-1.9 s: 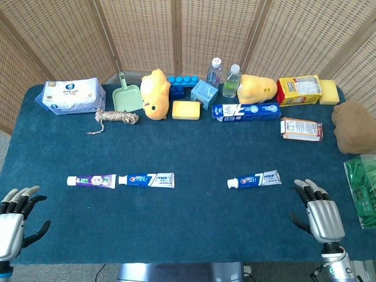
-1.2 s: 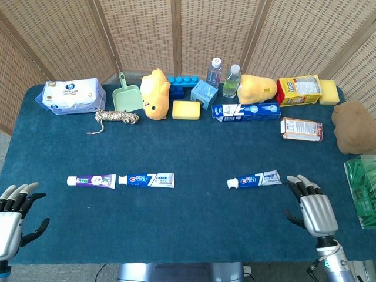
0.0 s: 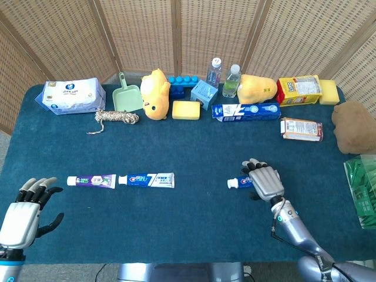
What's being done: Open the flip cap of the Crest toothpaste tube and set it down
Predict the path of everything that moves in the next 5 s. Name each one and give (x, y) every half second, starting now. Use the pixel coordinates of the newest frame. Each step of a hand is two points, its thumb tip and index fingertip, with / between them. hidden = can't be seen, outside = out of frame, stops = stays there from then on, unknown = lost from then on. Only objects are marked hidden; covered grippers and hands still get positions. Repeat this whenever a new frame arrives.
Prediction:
blue Crest toothpaste tube: (254, 180) (254, 180) (254, 180) (254, 181) (253, 182) (253, 186) (248, 194) (238, 200) (238, 192) (237, 193) (228, 202)
left robot hand: (62, 214)/(62, 189) (62, 213)/(62, 189) (62, 214)/(62, 189) (60, 214)/(59, 190) (59, 214)/(57, 190) (63, 213)/(63, 188) (81, 209)/(83, 184) (99, 208)/(107, 183) (98, 207)/(105, 182) (101, 207)/(109, 182) (120, 208)/(130, 184)
right robot hand: (251, 197)/(242, 170) (254, 192)/(246, 168) (260, 190)/(252, 167) (260, 190)/(252, 168) (258, 191)/(252, 172) (257, 194)/(254, 177) (250, 202)/(250, 185) (242, 208)/(240, 191) (245, 201)/(242, 185) (243, 202)/(241, 186) (231, 209)/(231, 195)

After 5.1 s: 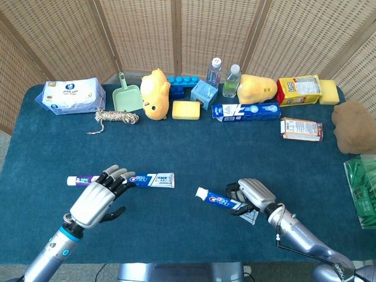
blue Crest toothpaste tube: (226, 204) (214, 210) (205, 218) (199, 222) (198, 225) (198, 226) (200, 226) (201, 226) (200, 220) (196, 223) (198, 226)
left robot hand: (125, 208)/(135, 184) (145, 213)/(156, 192) (161, 216)/(172, 196) (168, 219)/(179, 202) (170, 221)/(182, 205) (170, 221)/(182, 206) (171, 217)/(181, 206) (170, 214)/(180, 205) (167, 218)/(179, 202) (173, 219)/(186, 201) (172, 215)/(184, 197)
right robot hand: (228, 210)/(229, 196) (216, 217)/(216, 202) (206, 225)/(206, 208) (201, 229)/(201, 213) (199, 232)/(198, 215) (200, 233)/(199, 217) (201, 234)/(199, 217) (206, 235)/(200, 217) (202, 228)/(199, 210) (199, 232)/(194, 214) (200, 236)/(195, 217)

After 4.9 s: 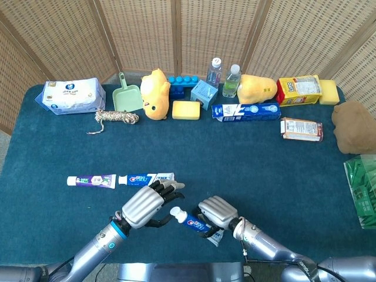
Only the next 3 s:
blue Crest toothpaste tube: (197, 225) (198, 232) (200, 225) (223, 197) (237, 186) (240, 191) (242, 194)
left robot hand: (172, 216)/(184, 197) (174, 214)/(185, 196) (168, 206)/(179, 188) (127, 197)/(135, 176) (85, 198)/(89, 175) (62, 200)/(63, 177) (48, 202)/(49, 178)
right robot hand: (200, 235)/(195, 216) (203, 241)/(195, 222) (206, 234)/(197, 216) (228, 206)/(222, 188) (246, 193)/(242, 176) (258, 188)/(256, 164) (265, 184)/(264, 156)

